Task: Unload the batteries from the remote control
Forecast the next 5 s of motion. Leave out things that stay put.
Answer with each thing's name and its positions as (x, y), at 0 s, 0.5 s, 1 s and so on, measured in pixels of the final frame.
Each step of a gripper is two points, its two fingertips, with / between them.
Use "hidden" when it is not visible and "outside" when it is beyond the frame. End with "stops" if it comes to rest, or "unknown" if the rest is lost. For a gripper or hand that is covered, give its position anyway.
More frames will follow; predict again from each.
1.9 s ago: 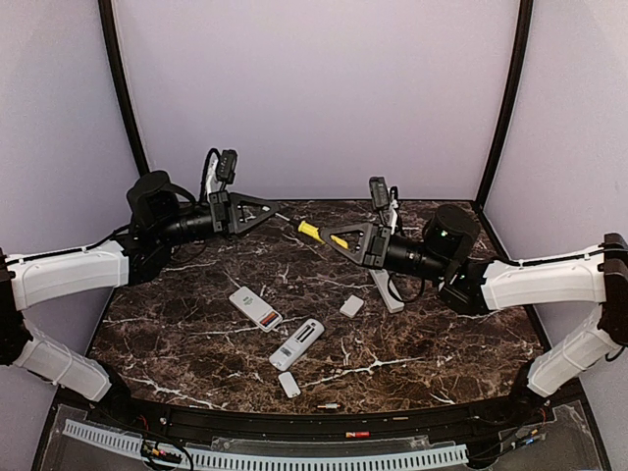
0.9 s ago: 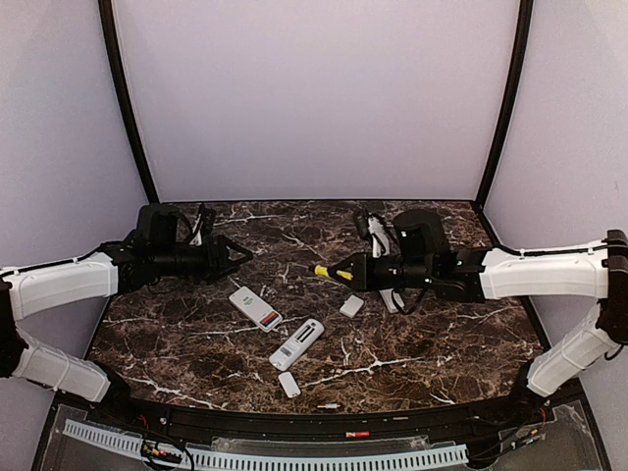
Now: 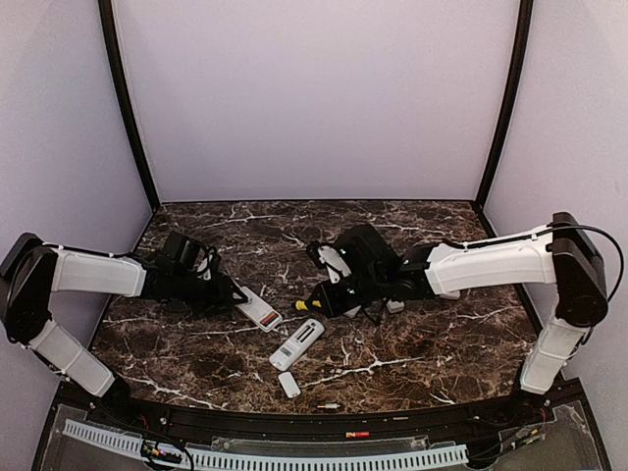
robot's left gripper: (234, 308)/(247, 300) (234, 312)/(247, 305) (235, 314)/(247, 307) (235, 315)/(247, 308) (237, 316)/(248, 309) (242, 316)/(249, 311) (245, 317)/(250, 313) (246, 317)/(251, 313) (245, 318)/(252, 312) (250, 320)/(255, 316) (253, 320)/(256, 318)
robot's right gripper: (308, 305)/(312, 304) (307, 310)/(311, 308) (305, 311)/(309, 309) (304, 312)/(308, 310) (304, 315)/(308, 313) (302, 318)/(307, 317) (306, 316)/(310, 316) stops

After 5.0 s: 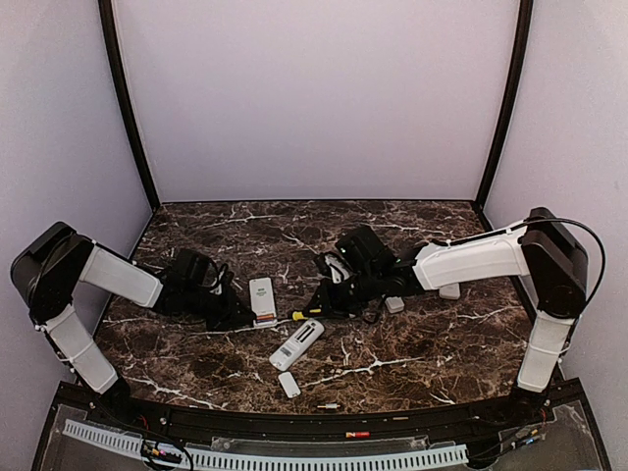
yellow-handled screwdriver: (303, 314) (306, 306) (308, 297) (306, 301) (303, 303) (301, 303) stops
robot's right gripper: (305, 314)/(310, 315) (298, 311)/(302, 312) (309, 298)/(314, 298) (306, 305)/(311, 304) (303, 302)/(307, 301) (302, 303)/(307, 303) (301, 302)/(305, 301) (300, 302)/(305, 302) (301, 303)/(306, 302) (300, 305)/(304, 304) (298, 305)/(302, 306)

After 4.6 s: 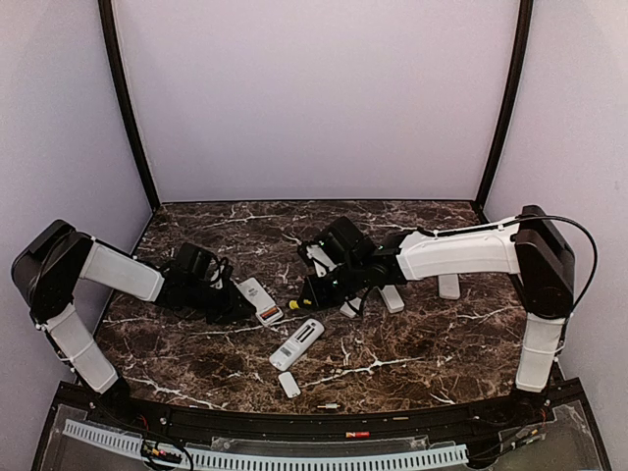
yellow-handled screwdriver: (298, 303) (296, 303) (294, 303) (292, 302) (293, 307) (290, 312) (286, 314) (281, 312) (278, 311) (282, 313) (289, 315)
red-orange battery: (270, 312) (265, 314) (261, 317) (256, 319) (256, 319) (256, 319) (255, 318) (253, 316) (251, 316) (256, 320) (256, 320)
dark battery: (272, 315) (266, 318) (259, 320) (253, 323) stops
robot's left gripper: (250, 314)/(255, 311) (251, 314)/(255, 310) (250, 311)/(254, 307) (243, 307)/(251, 302) (242, 307)/(251, 302) (248, 307)/(257, 302) (252, 307)/(260, 303) (254, 308)/(260, 303) (249, 306)/(257, 301) (229, 283)/(242, 279) (233, 297)/(245, 292)
robot's right gripper: (299, 305)/(304, 304) (296, 307)/(301, 308) (278, 298)/(282, 299) (293, 302)/(298, 302) (295, 305)/(300, 305) (293, 311)/(298, 311) (288, 316)/(292, 316) (283, 312)/(287, 312) (279, 310)/(283, 311) (285, 308)/(290, 309) (293, 316)/(298, 316)

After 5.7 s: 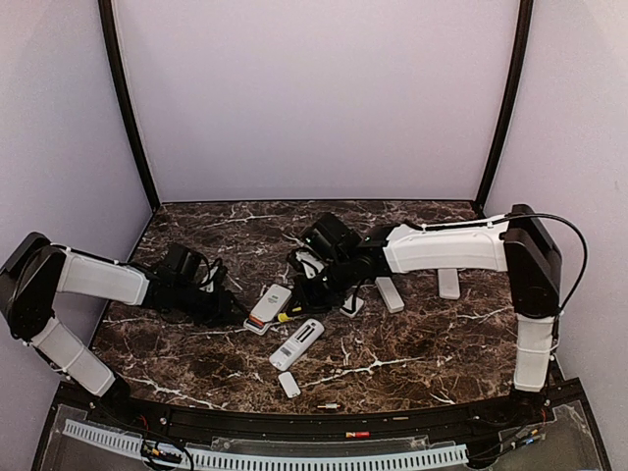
red-orange battery: (256, 320) (252, 316) (248, 311) (244, 307) (244, 305) (244, 305) (244, 305) (244, 305) (242, 305) hidden hidden
robot's right gripper: (289, 315)/(294, 314) (283, 314)/(288, 314) (274, 308)/(279, 308) (284, 309)/(288, 309) (287, 312)/(291, 311) (285, 316)/(289, 315) (289, 307)/(293, 307) (288, 312)/(292, 311) (287, 313)/(291, 313) (287, 314)/(291, 314) (284, 306)/(287, 307)

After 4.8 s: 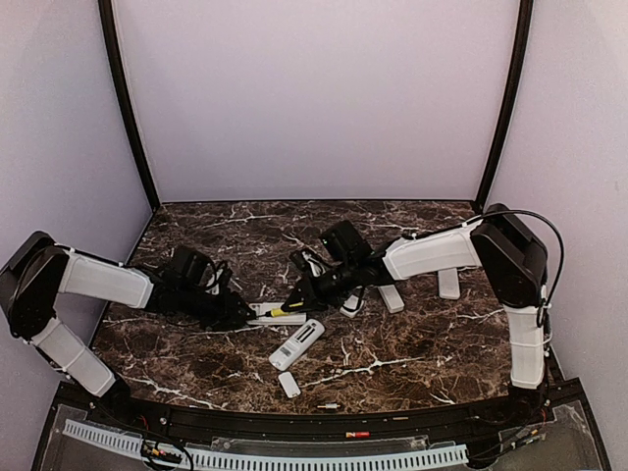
yellow-handled screwdriver: (283, 310) (282, 306) (287, 288) (325, 274) (342, 278) (325, 283) (314, 294) stops
long slim white remote control: (387, 287) (387, 287) (387, 287) (387, 287) (387, 287) (387, 287) (387, 287) (387, 287) (387, 287) (385, 283) (356, 250)
robot's left gripper: (243, 323)/(255, 316) (226, 310)/(241, 301) (220, 306)/(236, 298) (189, 239)/(211, 230) (168, 225)/(193, 218) (169, 225)/(194, 218) (169, 228)/(194, 220) (170, 195)/(193, 187) (165, 205)/(191, 198) (167, 204)/(192, 197) (228, 229)/(247, 224)
robot's right gripper: (285, 309)/(288, 310) (284, 305)/(287, 306) (288, 289)/(291, 289) (333, 272)/(338, 272) (350, 279)/(355, 279) (321, 280)/(329, 280) (321, 286)/(341, 285) (363, 281)/(393, 279) (380, 301)/(407, 298) (387, 299)/(399, 297) (355, 266)/(367, 263)

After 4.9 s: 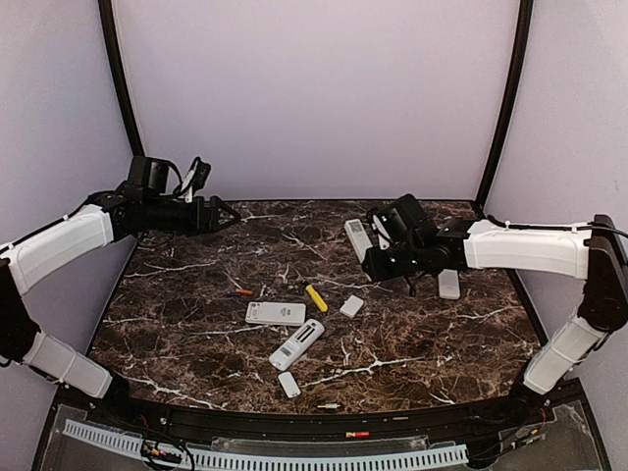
long slim white remote control: (364, 249) (297, 258) (287, 259) (280, 260) (271, 249) (262, 234) (260, 229) stops
white battery cover: hidden hidden hidden hidden (286, 264) (282, 252) (282, 246) (281, 245) (281, 245) (284, 247) (290, 251)
robot's left gripper: (218, 223)/(238, 218) (254, 241)/(266, 232) (267, 248)/(271, 242) (269, 247)/(271, 244) (257, 234)/(259, 231) (248, 219)/(248, 218) (245, 213)/(245, 213) stops
robot's right gripper: (365, 267)/(377, 264) (304, 280)/(315, 273) (287, 282)/(298, 274) (289, 283)/(299, 274) (293, 274)/(326, 258) (281, 238)/(309, 241) (272, 242)/(291, 246) (271, 239)/(282, 241) (269, 240)/(279, 242) (275, 242)/(289, 245) (281, 246)/(291, 249)

